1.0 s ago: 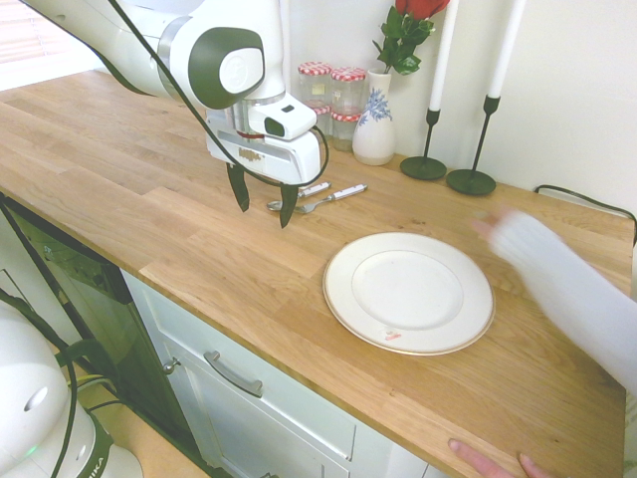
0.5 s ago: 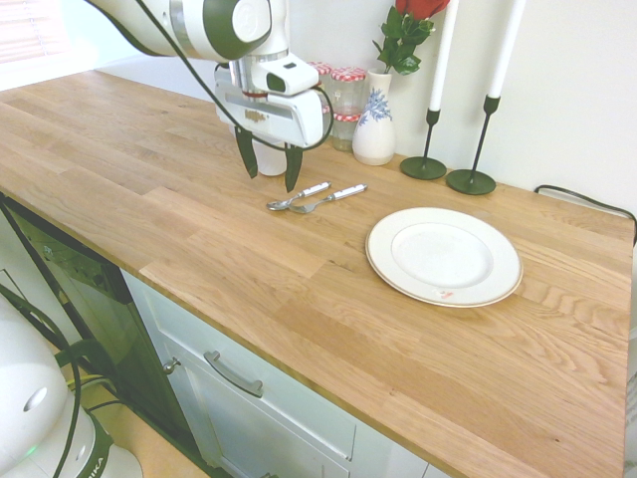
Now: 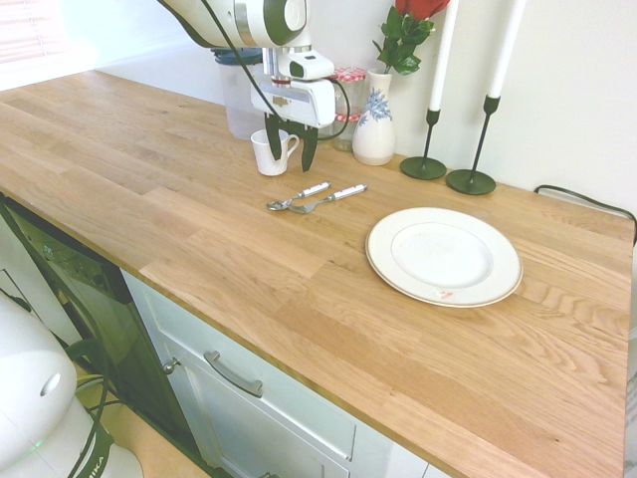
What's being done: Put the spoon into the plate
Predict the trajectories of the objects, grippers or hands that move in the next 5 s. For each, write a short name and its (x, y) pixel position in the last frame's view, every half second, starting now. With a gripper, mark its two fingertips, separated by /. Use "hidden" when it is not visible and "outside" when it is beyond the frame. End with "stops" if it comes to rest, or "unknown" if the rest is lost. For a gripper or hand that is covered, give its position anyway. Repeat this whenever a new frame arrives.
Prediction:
metal spoon with white handle: (300, 196) (300, 196) (300, 196) (300, 196) (300, 196) (298, 195) (292, 194) (295, 182) (327, 183) (390, 219) (438, 249)
gripper: (306, 167)/(280, 157) (316, 179)/(293, 167) (320, 187)/(297, 174) (319, 190)/(295, 176) (321, 193)/(297, 178) (318, 190)/(301, 180) (313, 188)/(304, 183) (309, 185)/(308, 184) (337, 151)/(336, 150) (438, 200)/(436, 199) (463, 240)/(461, 238)

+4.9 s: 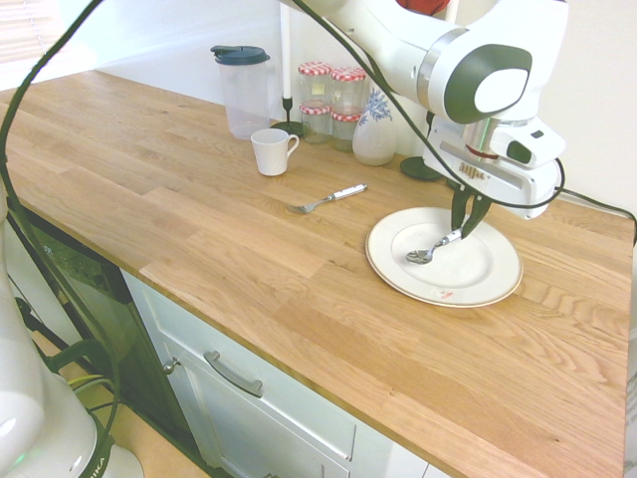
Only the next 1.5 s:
gripper: (462, 234)/(460, 233) (463, 242)/(461, 241) (463, 240)/(460, 238) (469, 173)/(450, 166)

